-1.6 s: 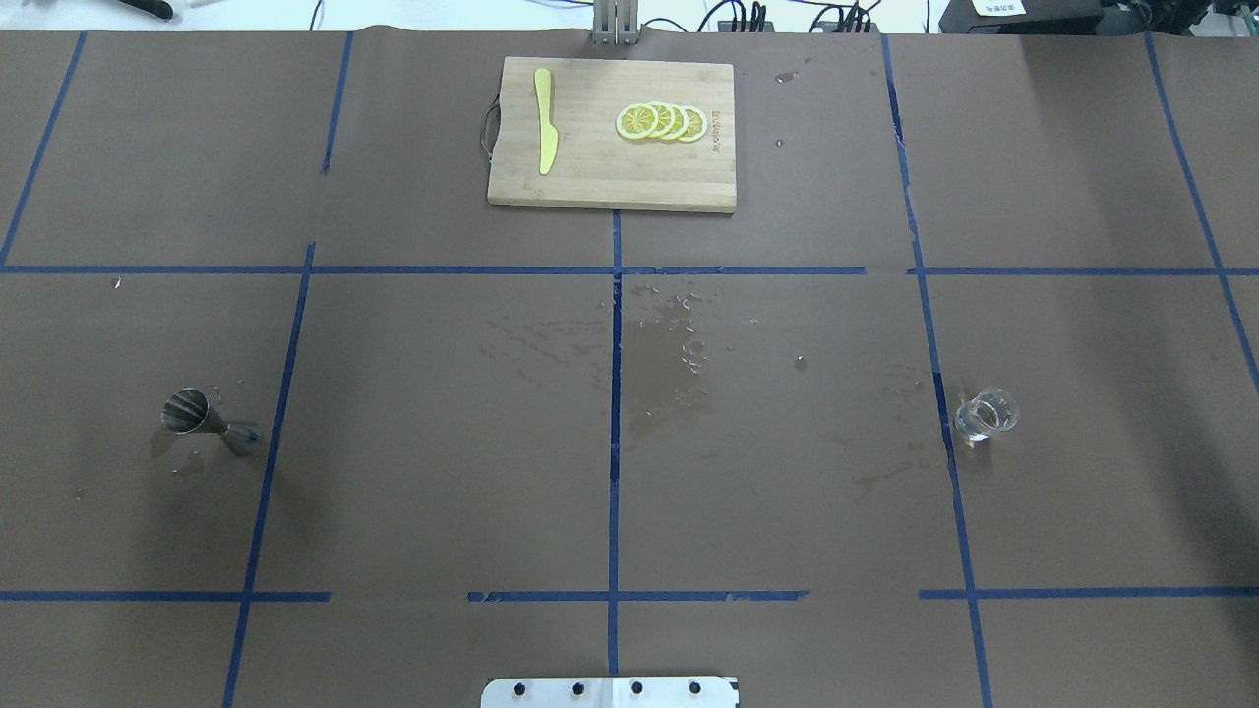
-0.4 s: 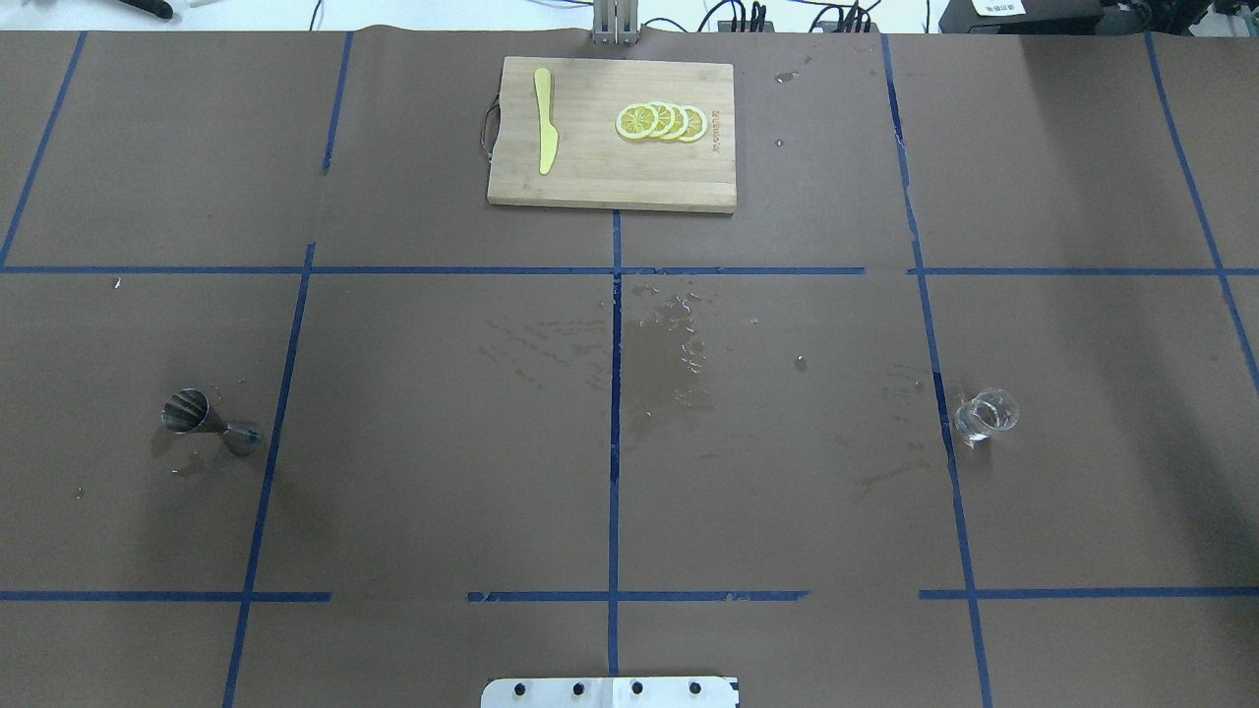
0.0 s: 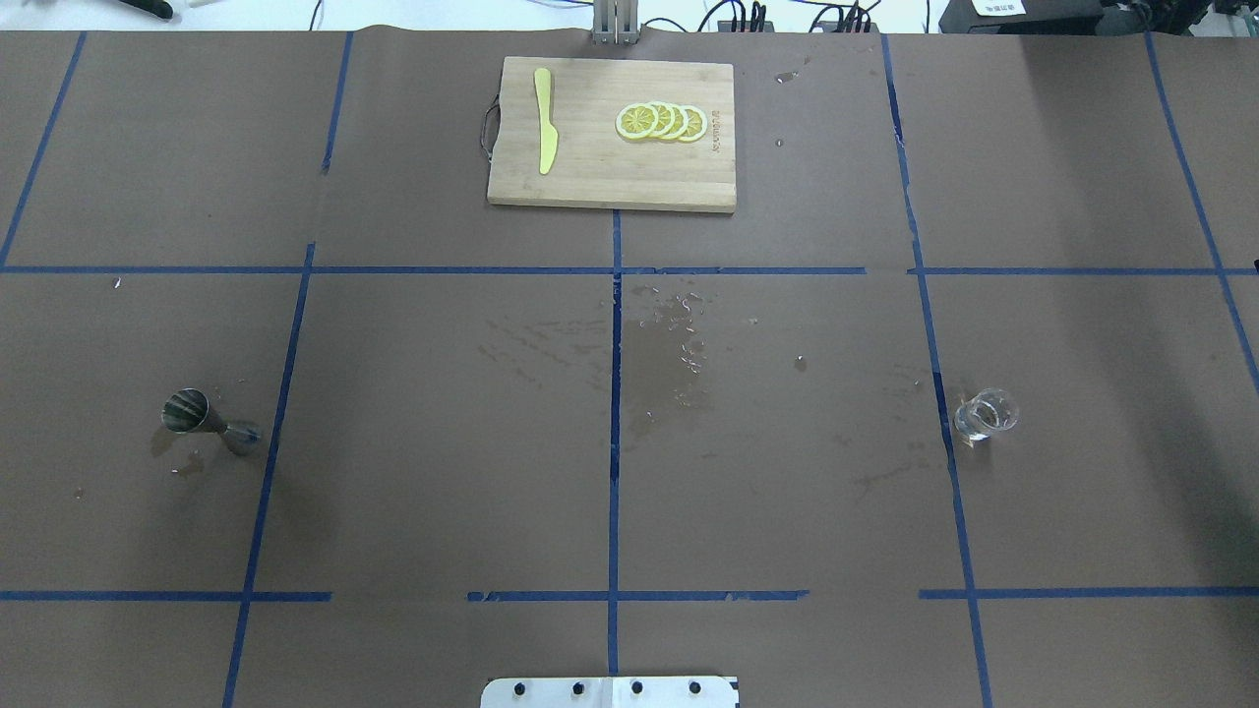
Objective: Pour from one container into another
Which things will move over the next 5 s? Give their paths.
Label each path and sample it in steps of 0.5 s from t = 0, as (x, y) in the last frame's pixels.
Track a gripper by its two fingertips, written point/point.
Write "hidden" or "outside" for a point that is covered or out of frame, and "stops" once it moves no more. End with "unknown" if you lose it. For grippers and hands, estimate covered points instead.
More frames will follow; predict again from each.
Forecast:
robot's left gripper: outside outside/(14, 199) (32, 220)/(108, 252) (39, 281)/(125, 295) (33, 343)/(118, 338) (68, 383)/(152, 378) (112, 403)/(196, 404) (156, 412)/(238, 417) (166, 419)/(245, 424) (183, 421)/(255, 426) (185, 423)/(253, 427)
robot's right gripper: outside (1220, 284)/outside (1205, 287)/outside (1202, 287)/outside (1208, 295)/outside stops

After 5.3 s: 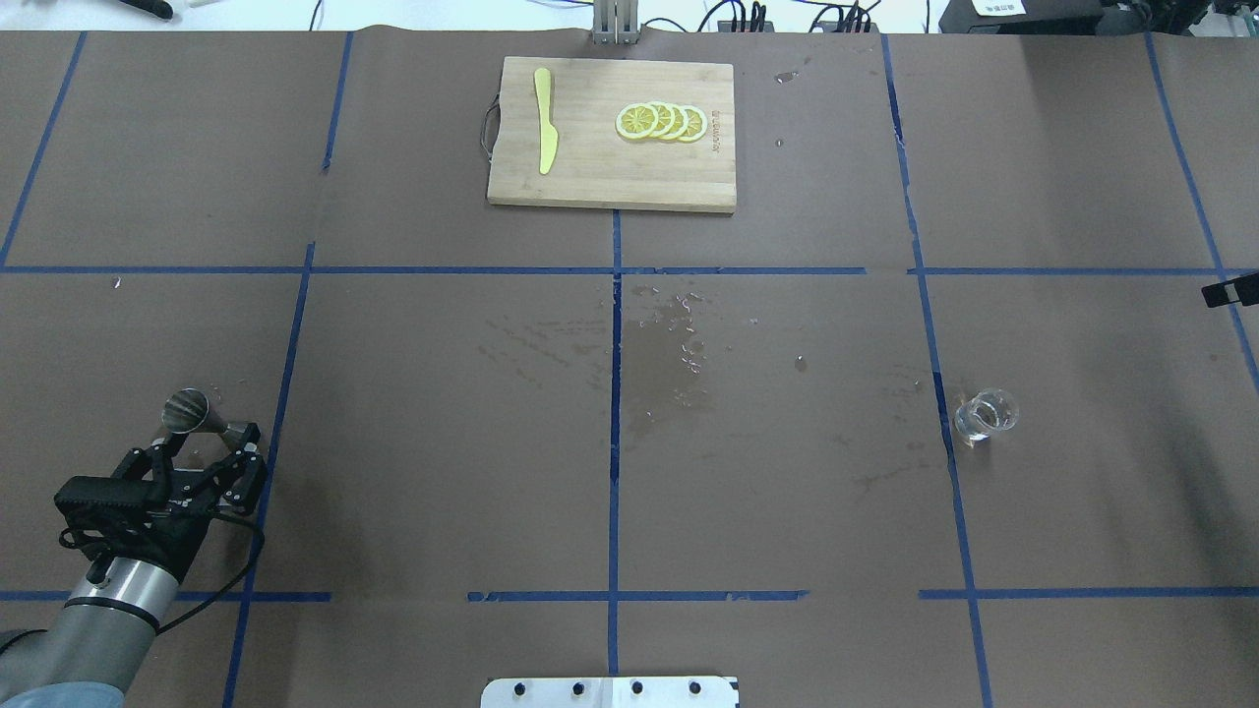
steel jigger: (211, 421) (211, 421) (211, 421) (212, 421) (214, 414) (203, 392) (186, 364) (190, 358) (214, 355) (266, 348) (357, 339)
robot's left gripper: (187, 423)/(253, 427) (196, 428)/(258, 432) (195, 424)/(257, 427) (200, 420)/(254, 422) (221, 411)/(238, 411) (213, 391)/(230, 391) (192, 354)/(209, 353) (197, 352)/(215, 351) (221, 349)/(239, 349) (278, 342)/(295, 342) (365, 330)/(384, 332)
robot's right gripper: (1212, 298)/outside (1212, 299)/outside (1212, 298)/outside (1212, 298)/outside (1212, 298)/outside (1212, 298)/outside (1212, 299)/outside (1211, 299)/outside (1203, 298)/outside (1125, 295)/(1186, 275) (1016, 317)/(1079, 301)

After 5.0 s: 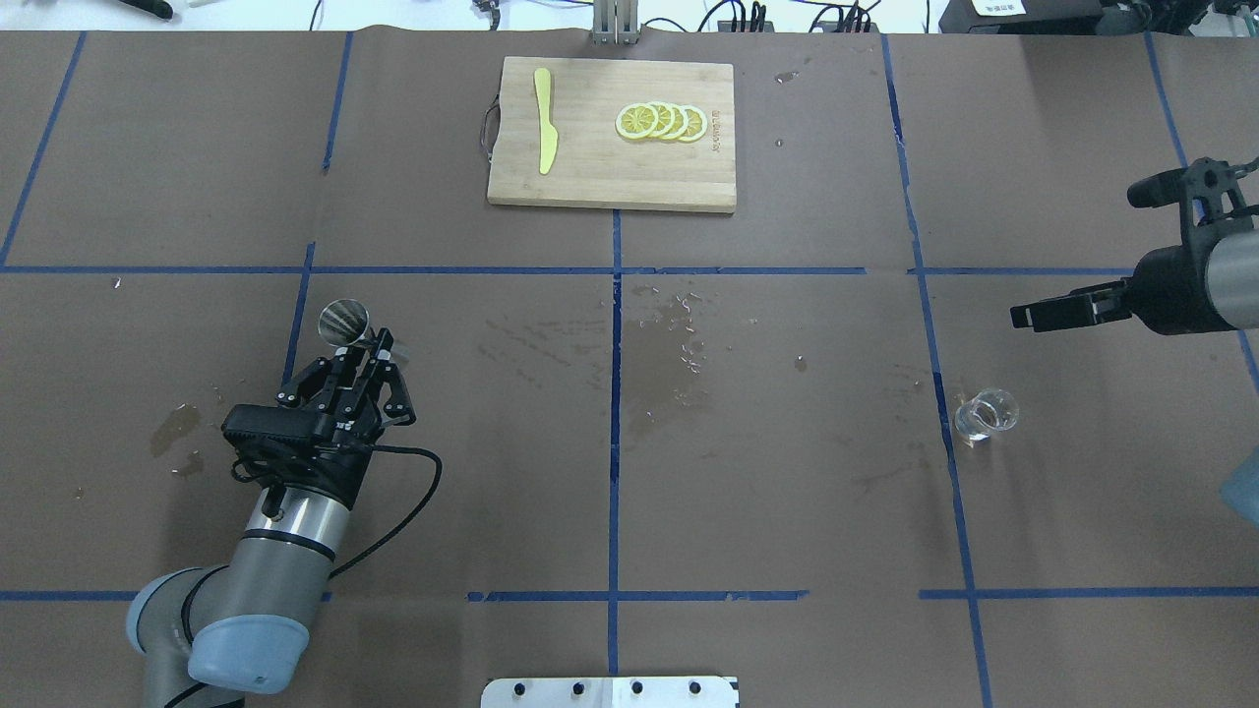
steel jigger: (360, 338) (403, 330) stops
robot's left gripper: (368, 330)/(386, 331) (409, 321)/(427, 324) stops
robot's right gripper: (1014, 318)/(1077, 303) (970, 360)/(1041, 351) (965, 386)/(1044, 383) (974, 431)/(1055, 425) (971, 442)/(1050, 436) (960, 448)/(1037, 442) (962, 446)/(1040, 439) (960, 429)/(1037, 424) (951, 419)/(1022, 414) (944, 408)/(1007, 402) (941, 394)/(980, 389)

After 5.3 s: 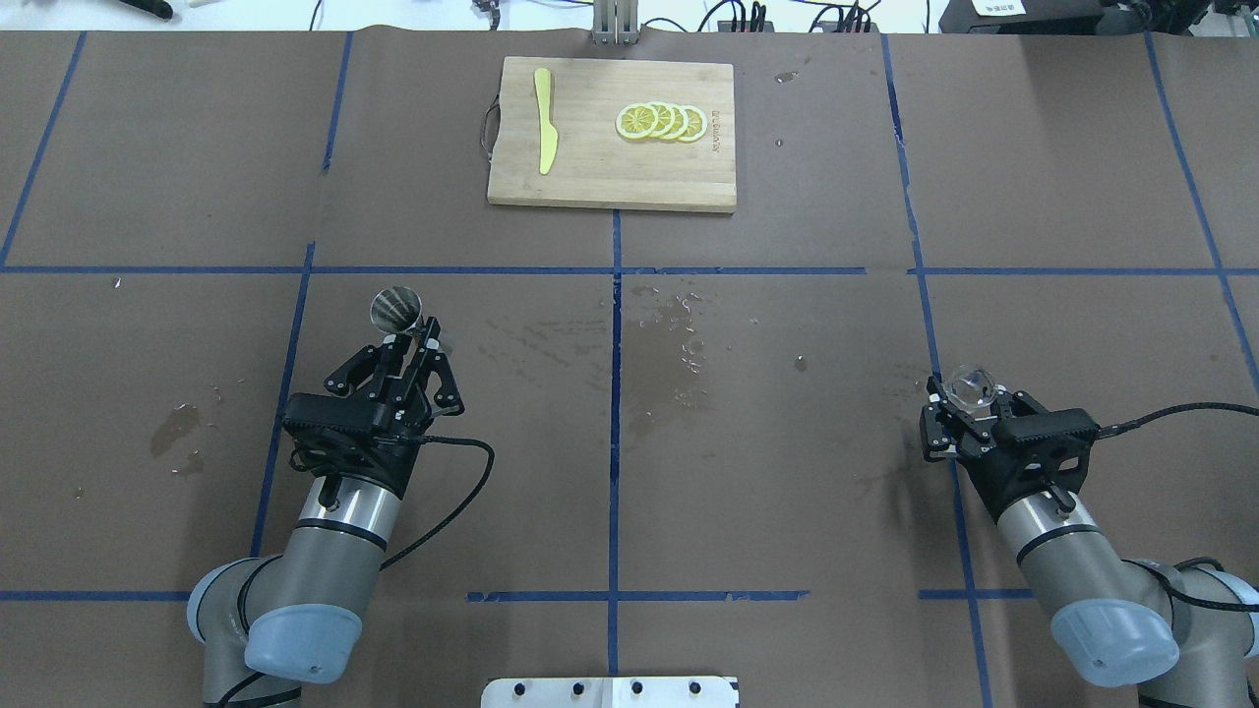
steel jigger: (409, 324) (420, 329) (445, 330) (467, 336) (486, 344) (506, 353) (550, 367) (578, 369) (605, 366) hidden hidden
small clear glass cup: (966, 393) (942, 345) (868, 334) (802, 335) (740, 342) (679, 349) (667, 329) (684, 293) stops
robot's left gripper: (414, 318)/(432, 320) (423, 323)/(441, 325) (450, 323)/(468, 326) (459, 322)/(478, 326) (485, 338)/(504, 342) (503, 348)/(521, 353) (542, 363)/(559, 370) (571, 367)/(588, 375) (601, 364)/(618, 372) (614, 363)/(631, 371) (618, 359)/(635, 366)
robot's right gripper: (933, 377)/(974, 371) (901, 331)/(943, 322) (818, 319)/(860, 308) (767, 324)/(810, 312) (692, 338)/(738, 324) (642, 343)/(689, 328) (635, 322)/(683, 306) (660, 287)/(708, 267) stops

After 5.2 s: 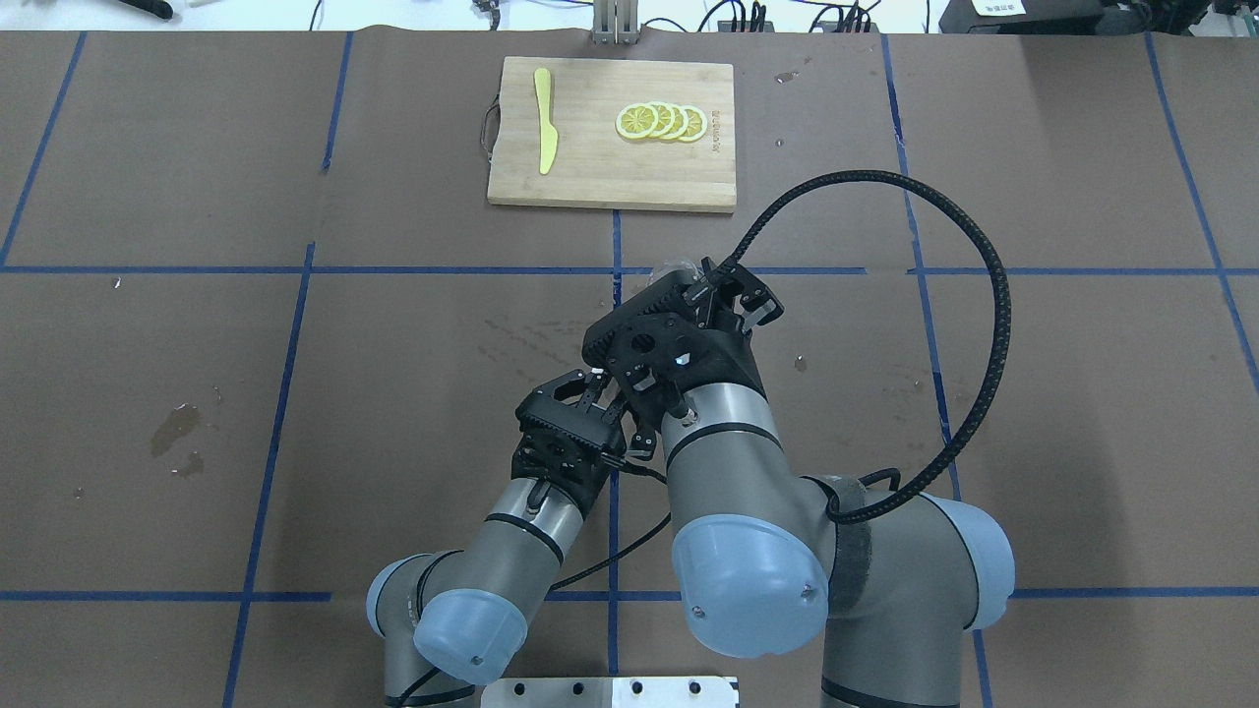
small clear glass cup: (681, 291) (681, 291) (681, 291) (681, 286) (679, 279) (676, 273) (672, 267) (669, 261) (669, 254) (667, 250) (682, 266)
robot's right gripper: (663, 290)/(705, 261) (667, 293)/(705, 261) (673, 292)/(707, 257) (679, 285)/(709, 248) (676, 278)/(705, 240) (679, 270)/(704, 230) (679, 266)/(703, 225) (674, 258)/(695, 215) (676, 249)/(694, 206) (676, 246)/(694, 202) (658, 245)/(690, 206)

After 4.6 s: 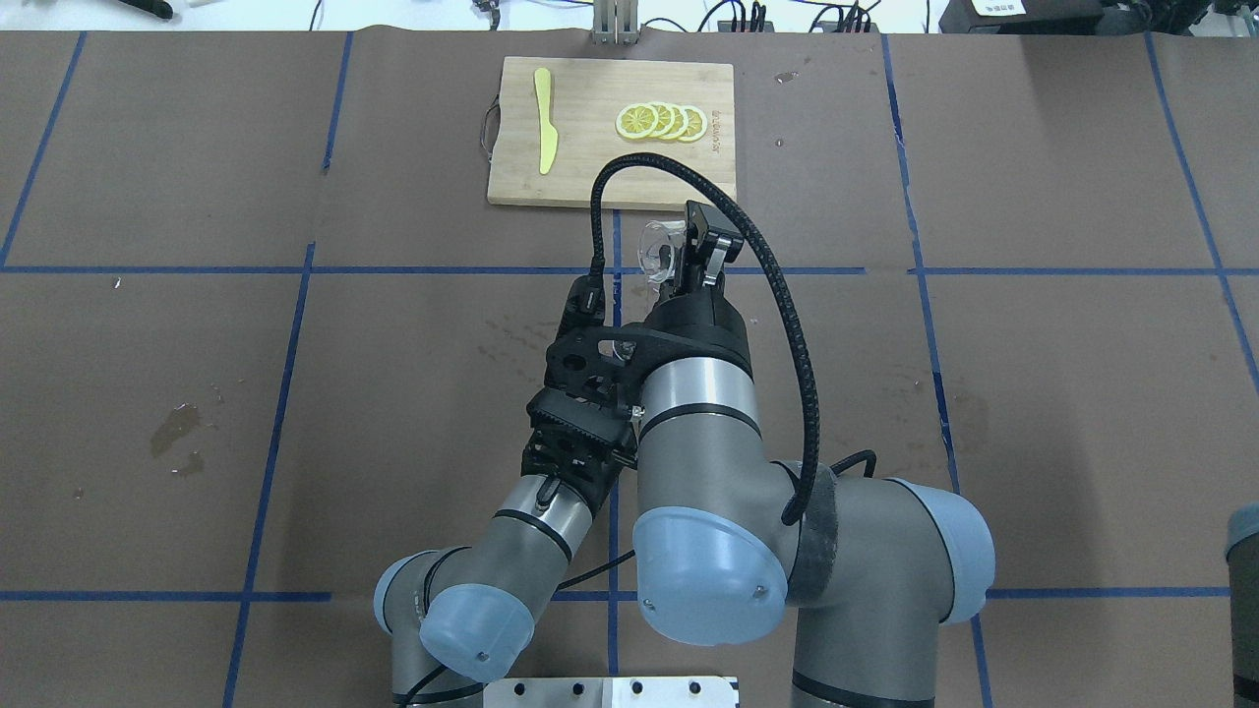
steel jigger: (629, 356) hidden hidden (388, 324) (280, 338) (155, 365) (115, 385) (111, 389) (114, 397) (119, 402) (123, 406)
small clear glass cup: (667, 250) (685, 269) (746, 276) (840, 273) (893, 275) stops
robot's left gripper: (632, 357)/(649, 365) (632, 351)/(648, 359) (583, 336)/(600, 343) (480, 329)/(498, 336) (290, 331)/(308, 336) (157, 358)/(175, 363) (125, 380)/(142, 384) (121, 386)/(137, 388) (125, 394)/(141, 396) (130, 399)/(146, 402) (133, 404)/(149, 407)
robot's right gripper: (675, 246)/(694, 202) (654, 247)/(690, 210) (705, 267)/(752, 246) (826, 268)/(873, 253) (865, 272)/(912, 259) stops

